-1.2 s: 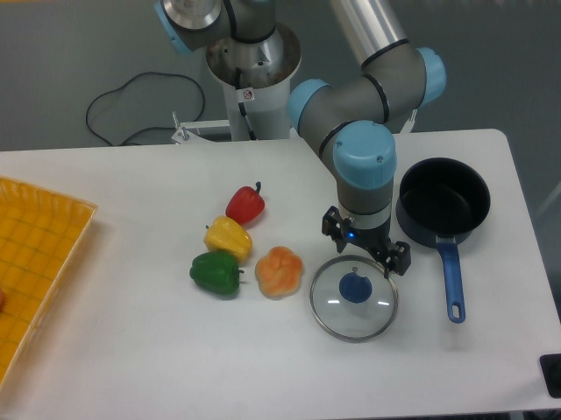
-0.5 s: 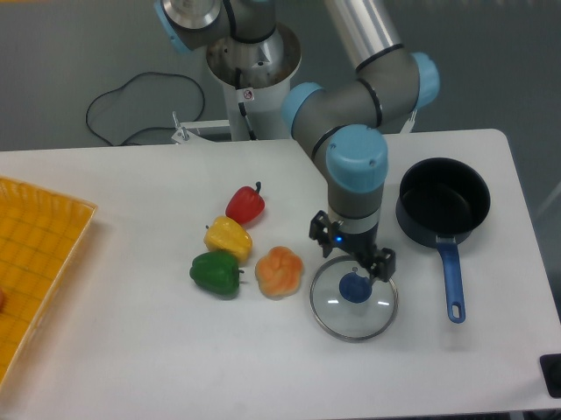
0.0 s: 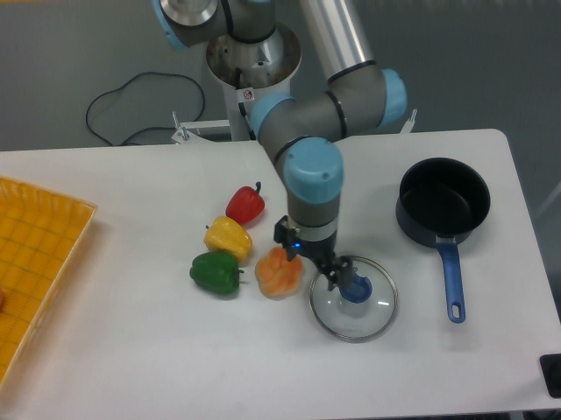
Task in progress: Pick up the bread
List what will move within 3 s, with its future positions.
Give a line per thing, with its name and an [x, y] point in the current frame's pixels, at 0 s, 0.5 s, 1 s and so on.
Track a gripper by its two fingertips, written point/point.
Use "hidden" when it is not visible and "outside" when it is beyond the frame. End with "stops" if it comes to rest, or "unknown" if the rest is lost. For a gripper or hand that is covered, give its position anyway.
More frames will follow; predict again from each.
gripper: [333, 285]/[295, 258] [298, 286]/[261, 259] [290, 288]/[258, 258] [293, 294]/[263, 264] [285, 288]/[270, 272] [281, 280]/[279, 278] [288, 273]/[285, 270]

